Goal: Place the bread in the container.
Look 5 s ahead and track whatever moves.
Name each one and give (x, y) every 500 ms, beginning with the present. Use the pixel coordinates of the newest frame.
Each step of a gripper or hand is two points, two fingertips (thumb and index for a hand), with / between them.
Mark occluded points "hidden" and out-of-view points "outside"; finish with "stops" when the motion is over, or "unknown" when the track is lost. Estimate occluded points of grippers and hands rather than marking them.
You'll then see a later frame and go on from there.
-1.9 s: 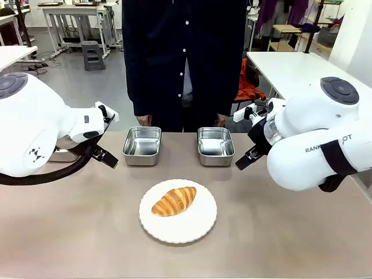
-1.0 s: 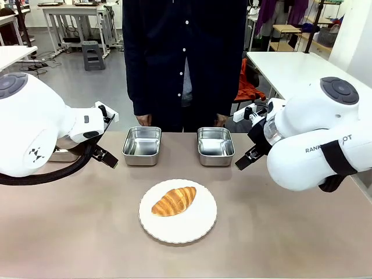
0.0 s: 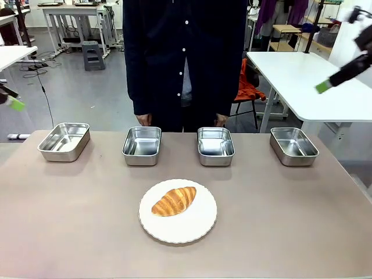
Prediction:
left gripper: (23, 108)/(13, 103) (10, 106)/(5, 105) (2, 106)/(0, 107) outside outside outside outside outside outside outside outside
right gripper: (317, 90)/(323, 88) (321, 91)/(327, 89) (331, 88)/(337, 87) (345, 82)/(351, 81) (348, 78)/(354, 77) (352, 74)/(357, 74) (354, 72)/(359, 72) stops

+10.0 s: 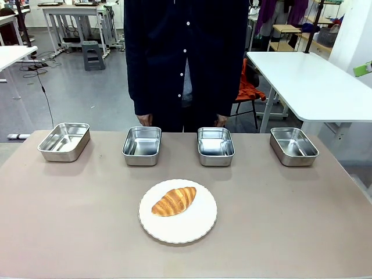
right gripper: (355, 72)/(360, 72) (355, 72)/(360, 72) (355, 72)/(360, 72) (355, 72)/(360, 72) (355, 72)/(360, 72) (355, 72)/(360, 72) (343, 71)/(349, 70) (315, 68)/(323, 65) (287, 65)/(298, 60) (246, 133)/(250, 116) (211, 203)/(208, 174)
hand on the left: (151, 125)/(146, 127) (151, 125)/(146, 127) (151, 125)/(146, 127) (151, 125)/(147, 128) (154, 126)/(150, 128) (162, 126)/(158, 128) (163, 126)/(161, 128) (154, 126)/(151, 128) (145, 126)/(142, 129) stops
hand on the right: (216, 126)/(220, 127) (216, 126)/(220, 127) (216, 126)/(220, 127) (241, 128)/(247, 130) (261, 128)/(274, 130) (267, 129)/(285, 128) (266, 129)/(285, 128) (265, 128)/(285, 128) (265, 127)/(285, 128) stops

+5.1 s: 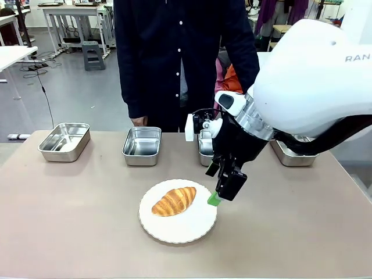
golden croissant: (174, 202) (174, 202) (174, 202) (174, 202) (174, 202) (174, 202) (174, 202) (173, 201) (174, 201) (179, 191) (222, 135)
right gripper: (212, 204)/(209, 175) (204, 198)/(200, 170) (196, 201)/(189, 174) (190, 206)/(180, 180) (185, 210)/(172, 187) (183, 212)/(167, 190) (182, 214)/(166, 193) (178, 215)/(169, 196) (178, 213)/(171, 197) (182, 203)/(176, 186) (221, 147)/(219, 132)

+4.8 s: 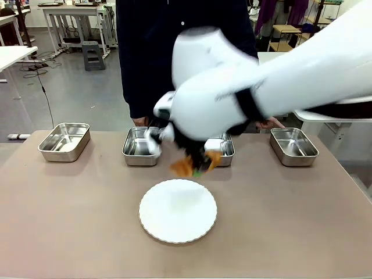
golden croissant: (195, 163) (263, 93) (301, 97) (303, 104) (306, 111) (303, 120) (299, 130) (296, 137) (293, 142) (289, 146) (289, 146)
right gripper: (196, 176)/(191, 159) (257, 105)/(262, 90) (287, 105)/(300, 91) (289, 110)/(305, 99) (292, 115)/(309, 106) (290, 123)/(307, 116) (288, 130)/(304, 125) (286, 134)/(303, 130) (284, 135)/(303, 132) stops
hand on the right: (260, 128)/(285, 128) (260, 128)/(285, 128) (260, 128)/(285, 128) (260, 128)/(285, 128) (260, 128)/(285, 128) (260, 128)/(285, 128) (260, 128)/(285, 128) (260, 128)/(284, 128) (260, 128)/(284, 127) (260, 128)/(283, 126) (255, 128)/(274, 125)

